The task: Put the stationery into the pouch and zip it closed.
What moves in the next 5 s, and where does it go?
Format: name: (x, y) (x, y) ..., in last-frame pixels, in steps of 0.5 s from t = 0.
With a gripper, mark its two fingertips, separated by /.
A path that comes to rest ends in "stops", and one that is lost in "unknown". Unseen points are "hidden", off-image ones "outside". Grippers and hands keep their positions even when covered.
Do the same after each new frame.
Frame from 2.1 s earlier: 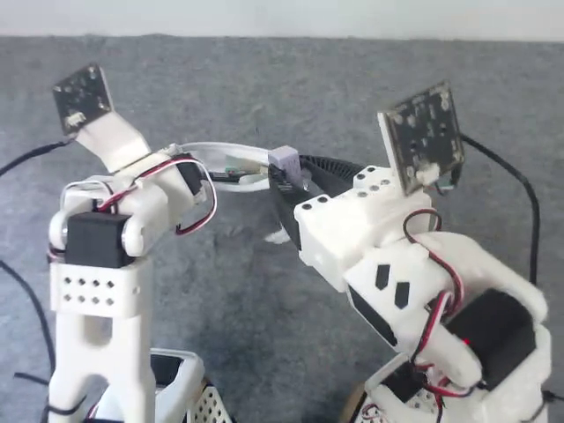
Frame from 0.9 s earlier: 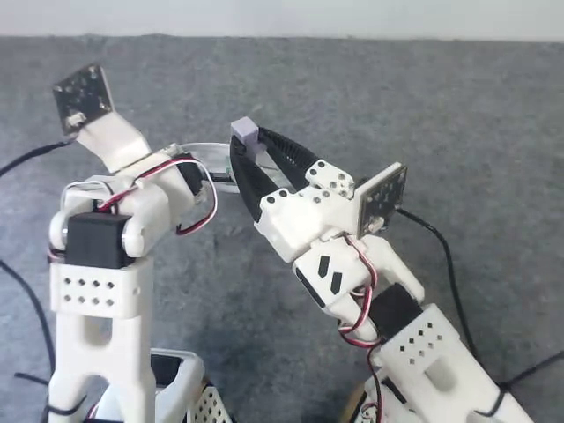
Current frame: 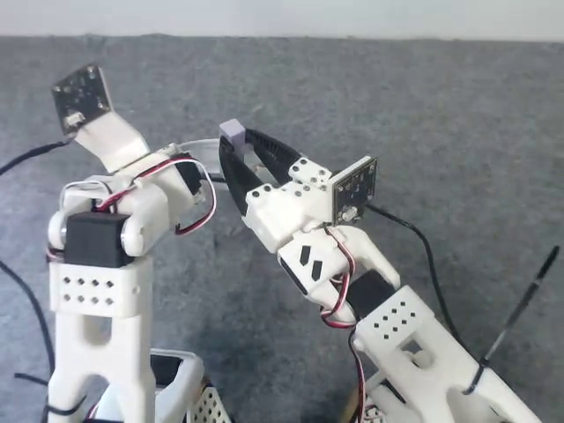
translucent white zipper pouch: (240, 165) (242, 168) (243, 168) (241, 169) (241, 171) (240, 172) (240, 171) (235, 170) (227, 168) stops
right gripper: (221, 137)/(245, 129) (224, 148)/(248, 136) (227, 154)/(256, 133) (245, 167)/(271, 150) (261, 174)/(288, 160) (274, 192)/(301, 177) (283, 206)/(310, 193) (284, 204)/(310, 192) (286, 194)/(311, 182) stops

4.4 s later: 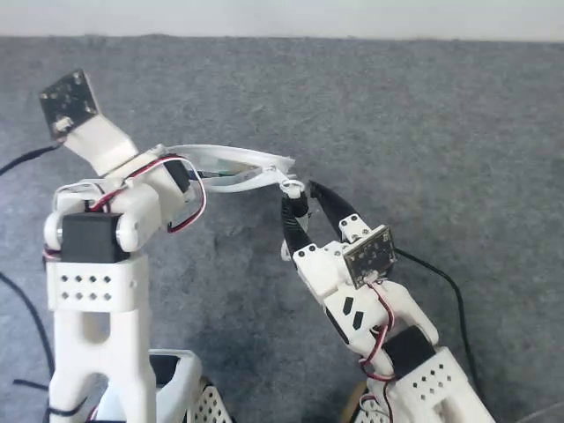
translucent white zipper pouch: (227, 168) (227, 168) (227, 168) (227, 168) (227, 168) (227, 168) (227, 168) (227, 171) (229, 174) (238, 179) (246, 184)
left gripper: (227, 172)/(230, 175) (227, 172)/(230, 175) (227, 172)/(230, 175) (227, 172)/(230, 175) (227, 172)/(230, 175) (227, 172)/(230, 175) (227, 172)/(230, 175) (227, 172)/(231, 175) (229, 171)/(232, 174) (229, 165)/(233, 169) (227, 158)/(231, 162)
right gripper: (284, 194)/(309, 181) (282, 193)/(308, 181) (281, 191)/(307, 181) (280, 191)/(306, 181) (281, 192)/(305, 181) (280, 191)/(306, 179) (277, 198)/(302, 189) (275, 209)/(300, 199) (275, 220)/(298, 210) (280, 238)/(298, 227) (281, 271)/(296, 259)

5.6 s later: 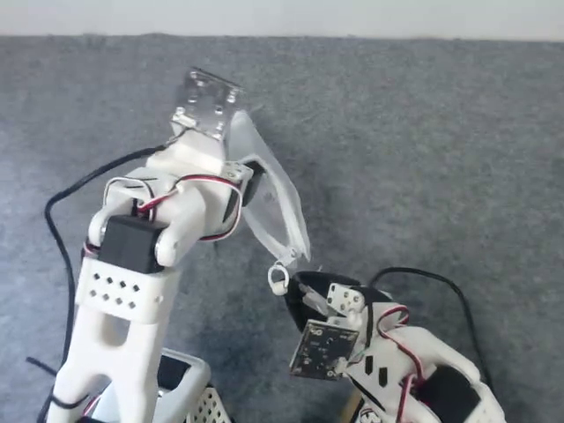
translucent white zipper pouch: (269, 189) (310, 199) (334, 191) (346, 214) (361, 212) (370, 210) (370, 209) (375, 206) (380, 203) (384, 201) (385, 197)
left gripper: (261, 162)/(265, 167) (317, 157)/(323, 161) (350, 166)/(355, 169) (311, 133)/(343, 158) (267, 142)/(304, 167) (288, 195)/(313, 218) (310, 216)/(336, 241) (324, 219)/(349, 249) (340, 220)/(362, 253) (353, 217)/(370, 246) (357, 214)/(369, 234)
right gripper: (285, 284)/(299, 271) (305, 285)/(318, 272) (316, 277)/(331, 264) (325, 270)/(341, 257) (347, 255)/(365, 244) (360, 247)/(382, 236) (362, 246)/(384, 235) (372, 243)/(395, 232) (377, 241)/(401, 230) (378, 241)/(402, 230) (383, 235)/(408, 225)

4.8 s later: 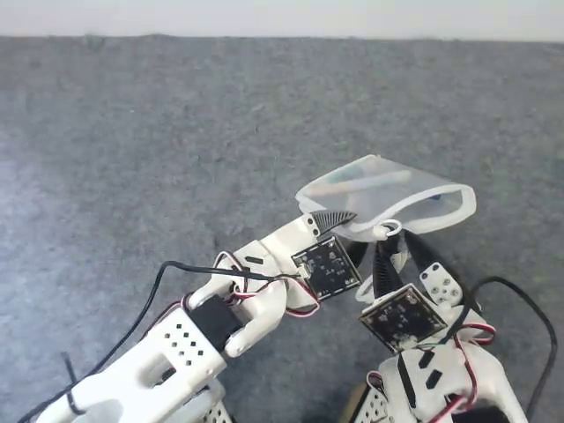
translucent white zipper pouch: (385, 198) (384, 196) (382, 194) (381, 191) (381, 191) (381, 191) (379, 189) (377, 187) (375, 182) (414, 236) (414, 236)
left gripper: (357, 214)/(370, 235) (356, 214)/(366, 232) (355, 215)/(362, 228) (354, 215)/(359, 225) (354, 216)/(359, 225) (354, 216)/(359, 226) (350, 213)/(355, 223) (345, 209)/(350, 218) (339, 204)/(345, 213) (305, 200)/(308, 204) (305, 201)/(310, 208)
right gripper: (378, 241)/(403, 229) (390, 226)/(415, 218) (403, 212)/(427, 206) (415, 197)/(440, 195) (417, 194)/(441, 191) (427, 192)/(451, 188) (441, 190)/(466, 187) (453, 190)/(479, 185) (454, 188)/(479, 183) (484, 181)/(492, 183) (455, 191)/(464, 191)

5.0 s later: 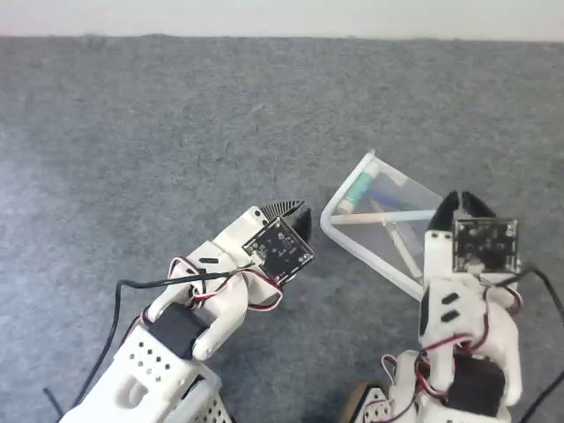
purple eraser: (409, 238) (409, 238) (409, 238) (409, 238) (409, 237) (410, 236) (396, 225) (382, 213) (368, 202) (360, 197) (354, 195)
translucent white zipper pouch: (414, 236) (414, 236) (414, 236) (414, 236) (415, 235) (415, 234) (404, 223) (392, 211) (381, 199) (373, 195) (367, 191)
left gripper: (305, 201)/(310, 208) (298, 197)/(307, 206) (290, 193)/(304, 204) (283, 189)/(301, 203) (283, 189)/(301, 203) (283, 189)/(301, 203) (281, 190)/(300, 202) (279, 190)/(298, 202) (278, 190)/(297, 202) (256, 187)/(279, 197) (237, 189)/(274, 202)
right gripper: (455, 191)/(464, 191) (474, 213)/(484, 213) (492, 234)/(504, 235) (511, 256)/(524, 256) (516, 260)/(528, 262) (520, 264)/(532, 267) (490, 250)/(504, 250) (459, 236)/(476, 233) (429, 221)/(449, 216) (407, 214)/(428, 206) (395, 205)/(419, 196)

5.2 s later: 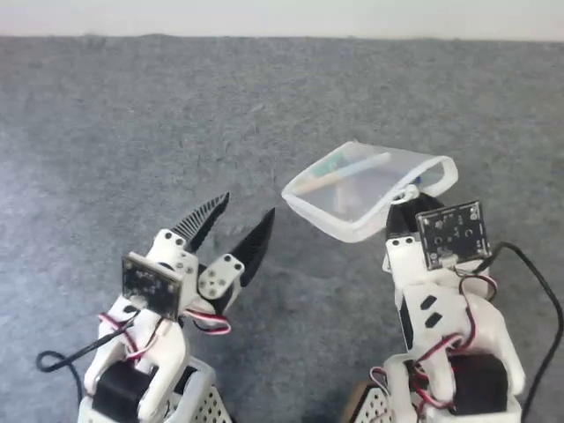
translucent white zipper pouch: (365, 189) (353, 205) (356, 221) (358, 243) (357, 242) (356, 232) (355, 229) (354, 230) (355, 230) (357, 232) (360, 235)
left gripper: (229, 192)/(275, 207) (274, 217)/(317, 251) (284, 223)/(321, 262) (294, 233)/(326, 276) (299, 237)/(325, 274) (306, 241)/(318, 263) stops
right gripper: (393, 202)/(419, 192) (365, 220)/(391, 205) (368, 247)/(394, 229) (367, 272)/(393, 252) (369, 273)/(395, 255) (384, 260)/(410, 247) (403, 246)/(430, 238) (419, 236)/(445, 230) (440, 231)/(467, 228) (452, 231)/(479, 229) (467, 233)/(495, 234)

